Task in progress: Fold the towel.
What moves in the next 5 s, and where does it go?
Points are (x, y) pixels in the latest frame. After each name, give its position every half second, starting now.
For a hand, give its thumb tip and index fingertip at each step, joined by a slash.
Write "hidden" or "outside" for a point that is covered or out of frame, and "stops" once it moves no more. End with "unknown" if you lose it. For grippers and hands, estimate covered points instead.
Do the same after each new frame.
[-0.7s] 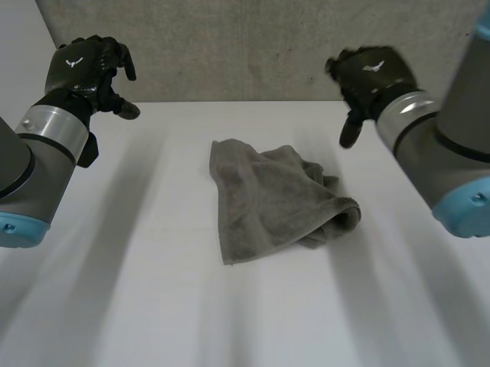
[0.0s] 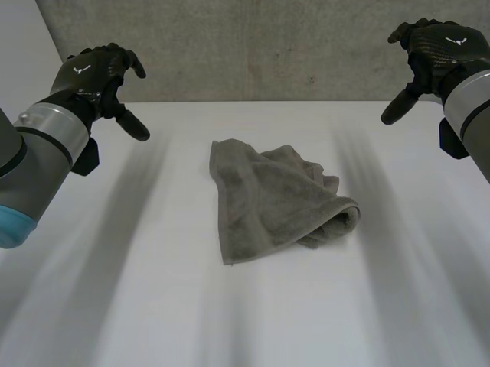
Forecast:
gray towel: (274, 200) (274, 200) (273, 200) (271, 198) (249, 193) (248, 196) (249, 196) (249, 147) (232, 156) (217, 186) (211, 190)
left robot hand: (145, 137)/(142, 76) (207, 185)/(216, 128) (235, 207)/(247, 162) (241, 210)/(249, 186) (176, 187)/(187, 163) (177, 206)/(195, 176) (182, 215)/(194, 191) (164, 109)/(169, 93) (143, 131)/(147, 112) (132, 196)/(135, 175) (119, 201)/(124, 181)
right robot hand: (385, 121)/(390, 41) (402, 167)/(391, 101) (390, 207)/(372, 148) (357, 243)/(340, 186) (327, 237)/(309, 189) (308, 215)/(293, 185) (317, 200)/(304, 179) (306, 121)/(291, 96) (302, 161)/(272, 132) (292, 216)/(260, 191) (267, 207)/(243, 189)

